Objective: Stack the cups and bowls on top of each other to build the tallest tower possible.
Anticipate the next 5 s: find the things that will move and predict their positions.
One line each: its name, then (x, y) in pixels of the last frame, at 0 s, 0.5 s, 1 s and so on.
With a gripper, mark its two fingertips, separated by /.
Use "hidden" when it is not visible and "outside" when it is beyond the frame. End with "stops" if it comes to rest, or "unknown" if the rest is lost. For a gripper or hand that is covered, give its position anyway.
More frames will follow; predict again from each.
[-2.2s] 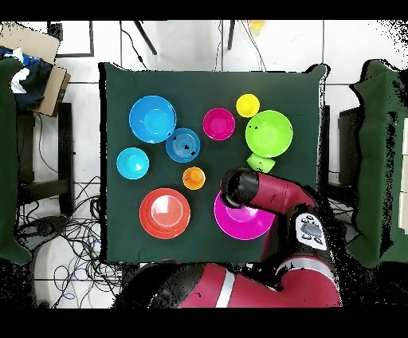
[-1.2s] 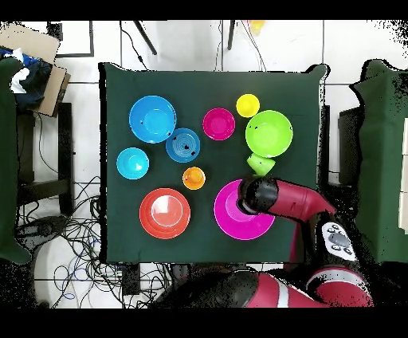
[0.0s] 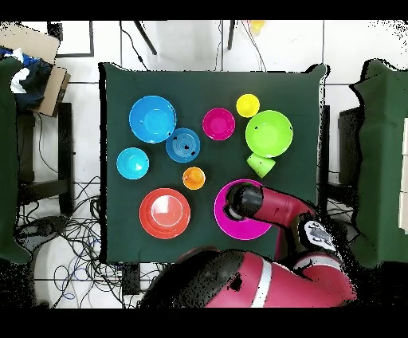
large magenta bowl: (244, 209) (238, 202) (232, 193) (230, 190) stops
gripper: (238, 197)/(247, 204) (228, 188)/(237, 194) (221, 178)/(230, 185) (218, 175)/(227, 182) (219, 175)/(228, 182) (229, 176)/(238, 183) (251, 186)/(260, 194) (272, 194)/(281, 203) (272, 196)/(280, 206) (270, 198)/(279, 208) (262, 201)/(271, 210)

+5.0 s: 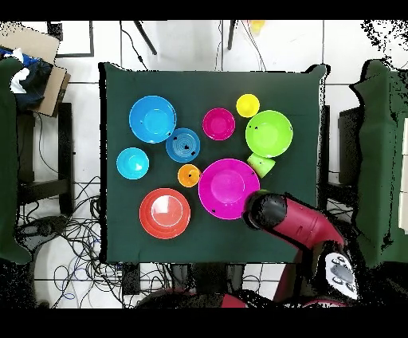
gripper: (262, 201)/(271, 210) (245, 198)/(254, 207) (227, 193)/(235, 203) (206, 188)/(213, 198) (194, 186)/(199, 197) (197, 183)/(202, 194) (198, 184)/(203, 195) (198, 184)/(203, 195) (198, 180)/(204, 191) (203, 183)/(208, 193) (203, 183)/(208, 193)

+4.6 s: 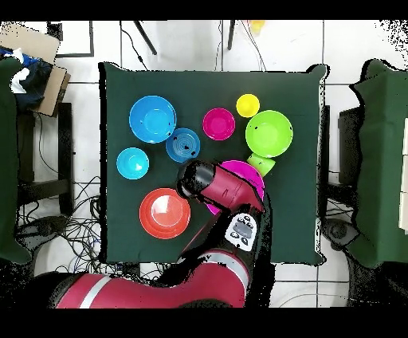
gripper: (203, 183)/(208, 194) (203, 182)/(208, 193) (204, 180)/(210, 191) (205, 179)/(210, 189) (205, 178)/(210, 189) (204, 178)/(209, 189) (209, 183)/(213, 194) (212, 182)/(216, 194) (209, 181)/(212, 193) (201, 179)/(204, 191) (183, 176)/(184, 189)

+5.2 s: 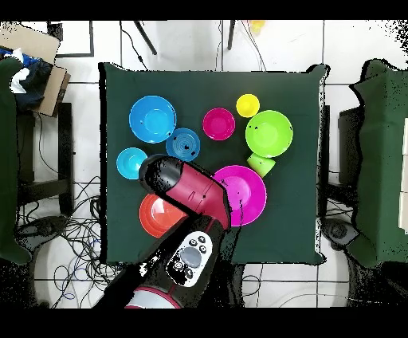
gripper: (183, 176)/(182, 189) (199, 176)/(198, 189) (207, 183)/(205, 196) (207, 184)/(205, 197) (207, 188)/(206, 200) (208, 189)/(208, 202) (210, 188)/(210, 201) (215, 187)/(214, 200) (215, 187)/(214, 200) (210, 177)/(209, 190) (208, 168)/(208, 181)

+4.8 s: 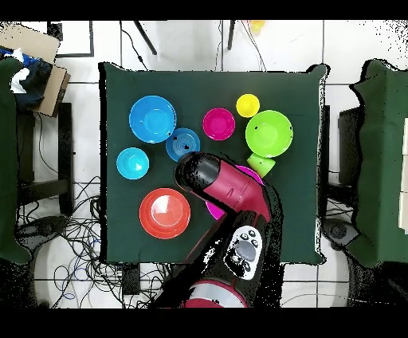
gripper: (209, 172)/(208, 185) (208, 165)/(208, 177) (206, 163)/(206, 176) (201, 163)/(201, 176) (198, 164)/(199, 176) (200, 162)/(201, 174) (206, 171)/(209, 183) (210, 176)/(213, 187) (210, 176)/(213, 187) (201, 174)/(204, 186) (201, 171)/(203, 184)

